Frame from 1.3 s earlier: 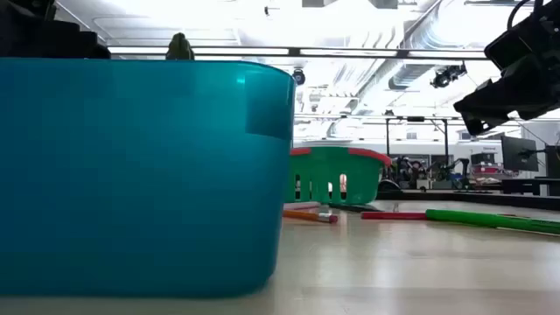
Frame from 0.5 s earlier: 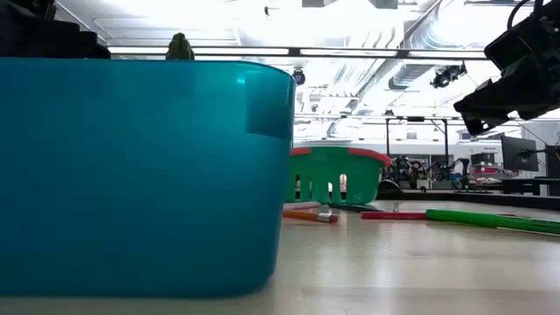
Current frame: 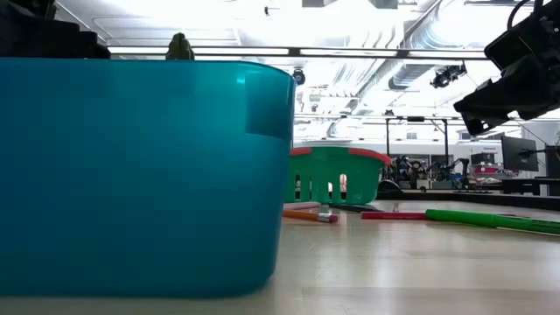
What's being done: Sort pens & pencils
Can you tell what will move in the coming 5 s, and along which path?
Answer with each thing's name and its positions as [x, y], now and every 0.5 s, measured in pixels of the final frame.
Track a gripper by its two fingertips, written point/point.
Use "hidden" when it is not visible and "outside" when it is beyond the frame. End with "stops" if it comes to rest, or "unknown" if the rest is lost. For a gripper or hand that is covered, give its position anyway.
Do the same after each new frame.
robot's left gripper: [85, 11]/[72, 4] [85, 11]/[72, 4] outside outside outside outside outside outside outside outside outside
robot's right gripper: [464, 108]/[456, 112] [464, 107]/[456, 112] [464, 107]/[456, 112] [464, 108]/[455, 110] outside/[450, 8] outside outside outside [380, 77]/[385, 82] [422, 142]/[430, 144] [454, 176]/[470, 175]

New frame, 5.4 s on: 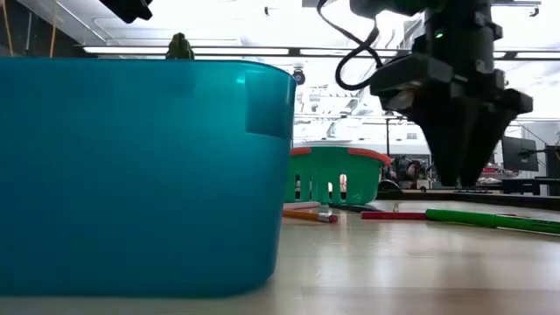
robot's right gripper: [448, 189]/[465, 189] [431, 188]/[448, 188] [454, 206]/[471, 205] [464, 222]/[482, 221] [466, 223]/[484, 222] [464, 222]/[478, 222] [461, 222]/[475, 222] [458, 221]/[473, 220] [455, 220]/[469, 219] [453, 222]/[467, 221] [453, 223]/[465, 222]

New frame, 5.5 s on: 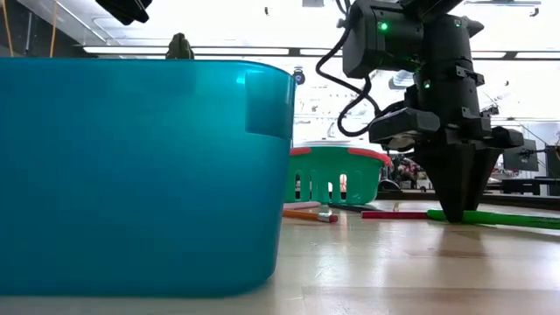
green marker: [497, 220] [431, 177] [364, 133] [329, 113] [341, 125] [346, 132] [339, 140] [331, 157] [331, 196] stops
robot's left gripper: outside outside outside outside [151, 1]/outside [161, 2]/outside [163, 3]/outside [163, 4]/outside [162, 5]/outside [159, 5]/outside [153, 4]/outside
robot's right gripper: [454, 223]/[461, 222] [384, 179]/[390, 181] [309, 107]/[315, 110] [311, 111]/[315, 112] [324, 122]/[327, 123] [329, 125]/[331, 126] [322, 137]/[323, 138] [311, 140]/[313, 141] [307, 137]/[310, 139] [295, 97]/[298, 103] [295, 71]/[300, 80]

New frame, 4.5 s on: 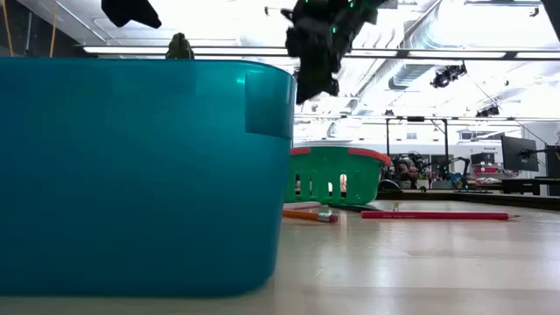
robot's left gripper: [159, 5]/outside [153, 4]/outside outside outside outside outside outside outside outside outside outside
robot's right gripper: [295, 97]/[298, 103] [295, 71]/[300, 80] [317, 76]/[324, 84] [406, 84]/[406, 94] outside/[553, 63] outside outside outside outside outside outside

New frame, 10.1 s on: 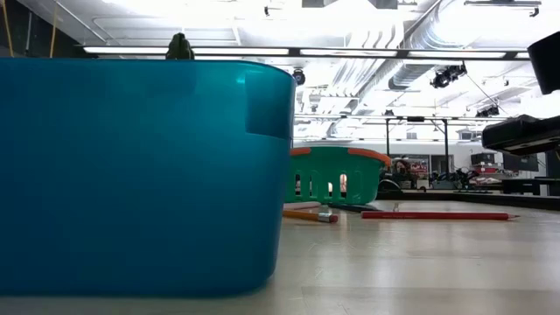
red marker: hidden hidden [442, 102] [372, 81] [320, 78] [322, 107] [327, 131] [330, 153] [331, 196] stops
robot's right gripper: outside outside [548, 172]/[544, 173] [375, 77]/[375, 77] [319, 79]/[319, 80] [331, 108]/[332, 108] [337, 139]/[337, 139] [335, 144]/[337, 145] [325, 139]/[327, 141] [288, 87]/[290, 92] [279, 69]/[282, 77]

